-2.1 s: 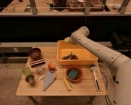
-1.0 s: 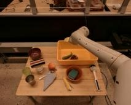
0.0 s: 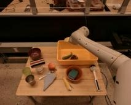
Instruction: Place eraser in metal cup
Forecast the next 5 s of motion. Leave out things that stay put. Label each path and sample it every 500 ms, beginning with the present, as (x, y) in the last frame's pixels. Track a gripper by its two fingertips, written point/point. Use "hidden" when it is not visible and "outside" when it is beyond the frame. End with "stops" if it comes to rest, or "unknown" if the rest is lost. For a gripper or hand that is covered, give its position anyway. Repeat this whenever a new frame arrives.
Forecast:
robot's right gripper: (76, 45)/(64, 42) (76, 45)/(64, 42) (70, 44)/(57, 41) (67, 45)/(53, 43) (65, 46)/(51, 45) (58, 50)/(44, 51) (54, 54)/(40, 57) (53, 58)/(39, 59) (52, 58)/(38, 59) (46, 59)/(32, 61) (46, 58)/(32, 62)

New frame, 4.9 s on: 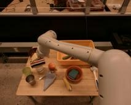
striped whiteboard eraser: (37, 63) (37, 63) (37, 63) (37, 63) (37, 63) (37, 63) (37, 63) (38, 62) (36, 60) (32, 66) (28, 72)
robot's right gripper: (46, 58)/(32, 62) (47, 56)/(35, 63) (47, 56)/(35, 63) (43, 53)/(34, 63) (41, 56)/(33, 67) (41, 57)/(34, 68) (40, 59)/(36, 67) (39, 62)/(38, 63) (37, 60)/(37, 61) (31, 62)/(31, 62) (27, 71)/(26, 72)

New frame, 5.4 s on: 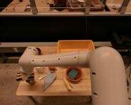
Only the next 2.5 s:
striped whiteboard eraser: (25, 76) (27, 76) (28, 75) (29, 75) (29, 76) (29, 77)
robot's right gripper: (26, 77)/(25, 78) (27, 77)/(27, 77) (29, 76)/(28, 77) (31, 72)/(27, 81) (32, 70)/(27, 83) (32, 69)/(27, 83)

